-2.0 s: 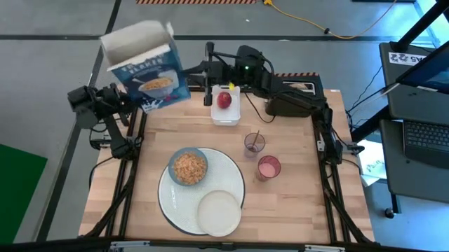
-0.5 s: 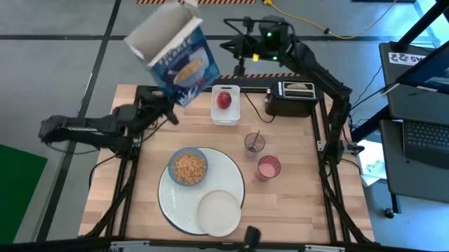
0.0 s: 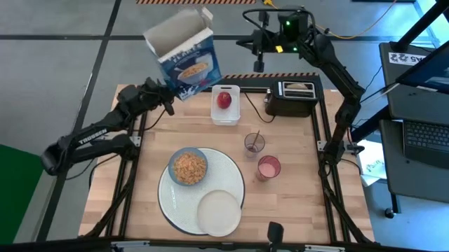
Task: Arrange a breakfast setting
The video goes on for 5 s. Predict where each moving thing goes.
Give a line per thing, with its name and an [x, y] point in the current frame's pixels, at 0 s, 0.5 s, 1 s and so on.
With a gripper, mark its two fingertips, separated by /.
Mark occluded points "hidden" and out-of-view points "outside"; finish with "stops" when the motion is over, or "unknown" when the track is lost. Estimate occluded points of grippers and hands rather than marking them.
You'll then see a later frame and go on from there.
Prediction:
blue cereal box: [183, 54] [175, 52] [176, 61] [175, 67] [175, 67] [175, 69] [178, 71] [181, 71] [179, 73] [175, 75] [172, 78]
robot's left gripper: [177, 84]/[179, 87] [167, 82]/[169, 84] [163, 87]/[165, 89] [162, 88]/[164, 91] [163, 89]/[164, 92] [164, 91]/[164, 94] [166, 93]/[167, 96] [163, 86]/[165, 90] [159, 75]/[162, 79] [157, 71]/[159, 75] [156, 69]/[159, 75]
robot's right gripper: [236, 44]/[236, 43] [234, 57]/[234, 57] [217, 60]/[217, 60] [213, 71]/[213, 70] [210, 69]/[210, 56] [203, 69]/[204, 55] [193, 76]/[191, 67] [193, 69]/[193, 69] [189, 68]/[189, 68] [186, 72]/[186, 72] [183, 78]/[183, 78]

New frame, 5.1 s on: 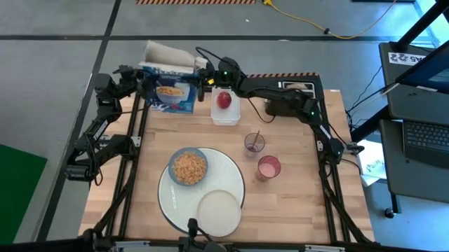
blue cereal box: [171, 78] [173, 81] [174, 84] [175, 86] [174, 88] stops
robot's left gripper: [156, 69]/[159, 75] [155, 67]/[160, 76] [158, 71]/[163, 80] [157, 70]/[163, 79] [156, 69]/[164, 80] [152, 61]/[161, 74] [149, 55]/[157, 68] [144, 43]/[153, 57] [140, 35]/[150, 50] [140, 35]/[147, 48] [159, 61]/[152, 76]
robot's right gripper: [182, 79]/[182, 79] [185, 83]/[185, 83] [188, 87]/[188, 86] [185, 89]/[187, 79] [185, 93]/[187, 81] [186, 93]/[187, 81] [186, 88]/[188, 77] [187, 83]/[189, 71] [187, 79]/[189, 66] [196, 65]/[198, 50] [227, 88]/[225, 73]

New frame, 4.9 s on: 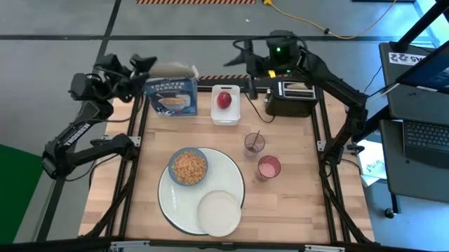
bagel half: [297, 88] [297, 88] [297, 88] [297, 88] [297, 88] [297, 88] [297, 86] [290, 91] [260, 127] [232, 165] [226, 221]
robot's right gripper: [225, 83]/[223, 67] [242, 103]/[240, 89] [279, 79]/[285, 69] [293, 85]/[296, 79] [295, 88]/[298, 82] [295, 88]/[297, 81] [298, 85]/[298, 84] [304, 73]/[305, 73] [281, 91]/[281, 91] [239, 161]/[239, 160] [233, 216]/[233, 215]

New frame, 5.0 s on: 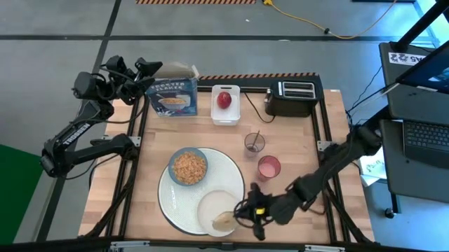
robot's right gripper: [233, 214]/[233, 214] [229, 220]/[230, 220] [234, 213]/[234, 213] [236, 213]/[237, 213] [232, 216]/[233, 215] [230, 216]/[233, 213] [234, 215]/[237, 211] [210, 194]/[212, 188] [206, 85]/[210, 79] [213, 55]/[218, 42] [218, 75]/[220, 59]

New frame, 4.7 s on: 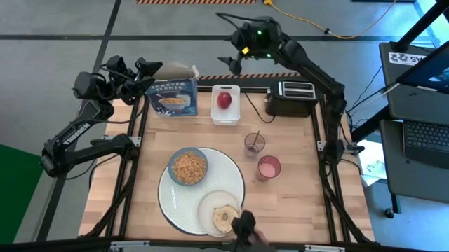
red apple: [224, 100] [224, 100] [224, 100] [224, 100] [225, 101] [226, 102] [230, 96] [230, 97] [225, 112] [214, 139] [203, 163]
robot's right gripper: [218, 58]/[224, 40] [220, 89]/[220, 74] [222, 99]/[221, 84] [223, 103]/[222, 89] [224, 107]/[223, 93] [226, 107]/[226, 94] [230, 101]/[230, 88] [231, 100]/[232, 86] [228, 120]/[229, 103] [215, 146]/[215, 128] [202, 166]/[204, 147]

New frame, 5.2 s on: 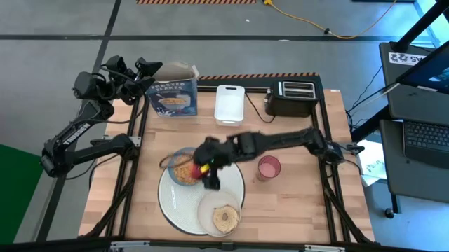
red apple: [200, 171] [205, 196] [208, 197] [210, 199] stops
robot's right gripper: [198, 180]/[199, 160] [207, 203]/[204, 183] [214, 208]/[207, 190] [215, 208]/[208, 191] [217, 208]/[210, 192] [217, 208]/[209, 192] [217, 209]/[209, 193] [216, 210]/[209, 192] [218, 209]/[211, 191] [233, 201]/[225, 183] [228, 190]/[227, 174]

